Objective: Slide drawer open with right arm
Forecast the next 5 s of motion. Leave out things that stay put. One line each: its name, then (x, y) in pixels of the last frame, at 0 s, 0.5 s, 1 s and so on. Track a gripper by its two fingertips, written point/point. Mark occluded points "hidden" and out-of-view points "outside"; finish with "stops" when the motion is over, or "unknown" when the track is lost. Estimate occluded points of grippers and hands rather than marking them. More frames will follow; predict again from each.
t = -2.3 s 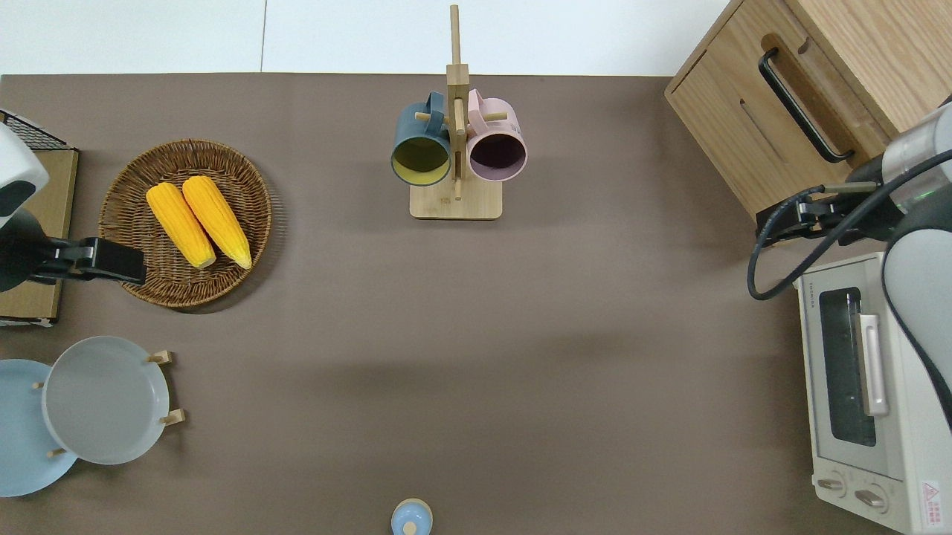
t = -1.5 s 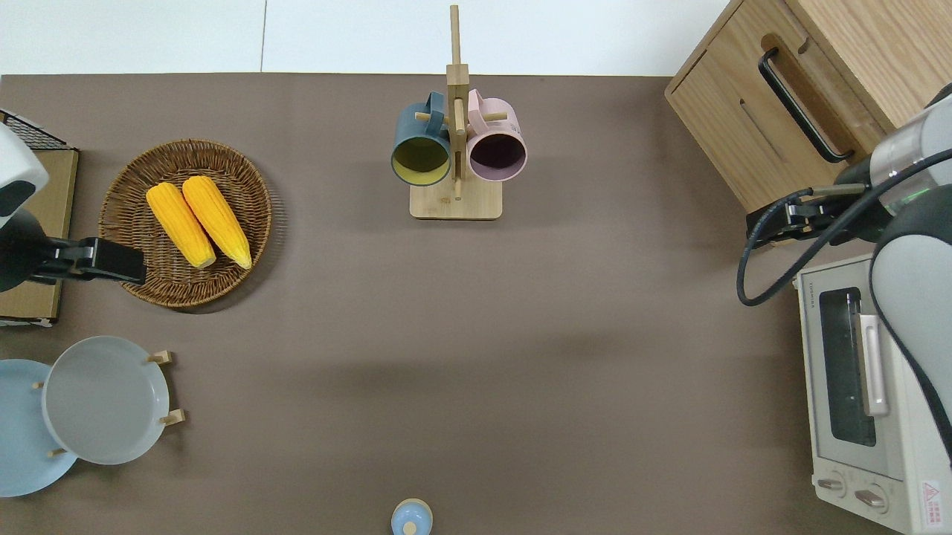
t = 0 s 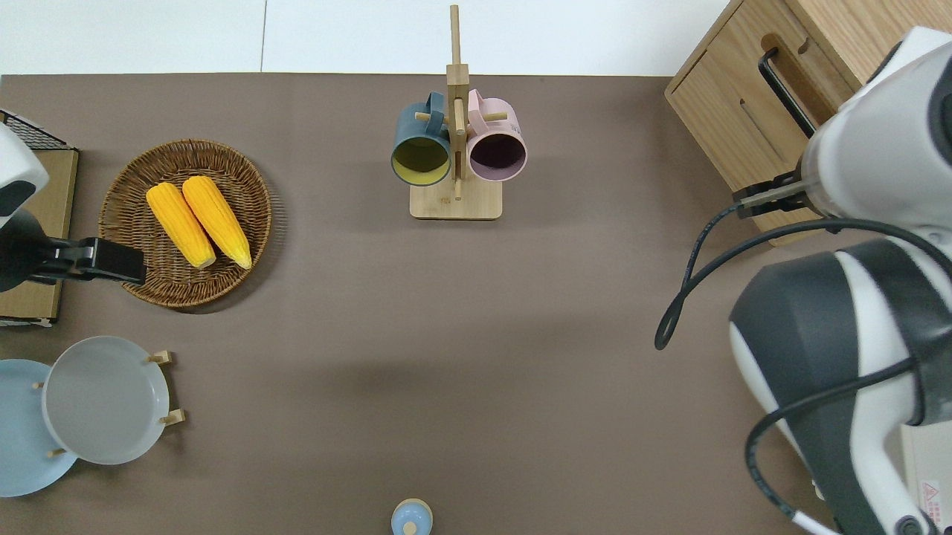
wooden drawer with black handle: (901, 53) (901, 53) (901, 53) (901, 53) (901, 53) (901, 53) (901, 53) (899, 54) (881, 65) (847, 84) (809, 106)
right gripper: (735, 195)/(739, 211) (855, 110)/(847, 125) (838, 87)/(827, 103) (836, 87)/(823, 102) (834, 94)/(820, 108) (835, 94)/(821, 108) (837, 94)/(825, 106) (820, 102)/(813, 113) (794, 116)/(788, 126) (758, 136)/(752, 146) (718, 159)/(712, 169)

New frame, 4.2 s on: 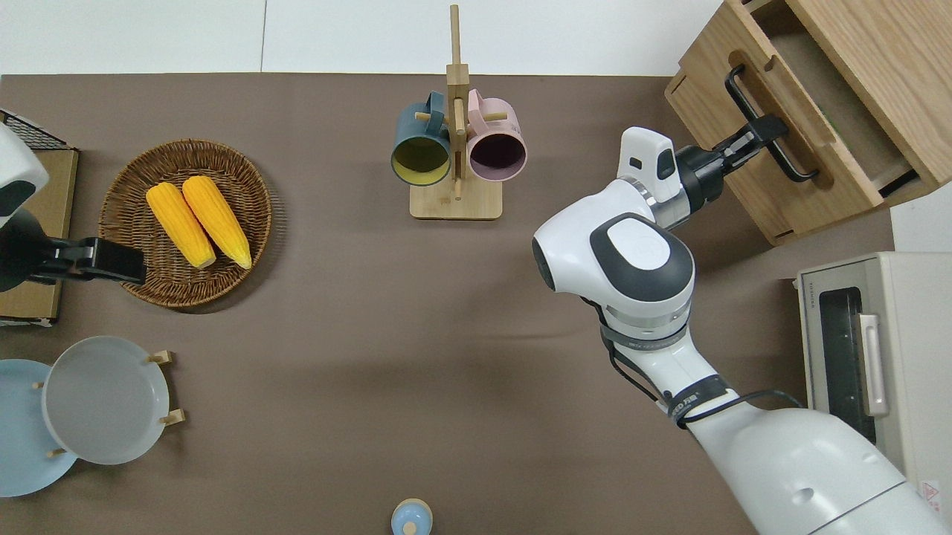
wooden drawer with black handle: (870, 71) (832, 93) (793, 115) (762, 133) (748, 142) stops
small green packet: hidden hidden hidden (722, 191) (706, 200) stops
right gripper: (782, 122)/(776, 132) (742, 145)/(736, 155) (702, 169)/(696, 178) (670, 188)/(664, 196) (655, 195)/(649, 204) (657, 186)/(651, 198) (644, 190)/(639, 201) (623, 215)/(620, 225) (643, 237)/(638, 250) (676, 234)/(671, 250) (703, 217)/(701, 235)

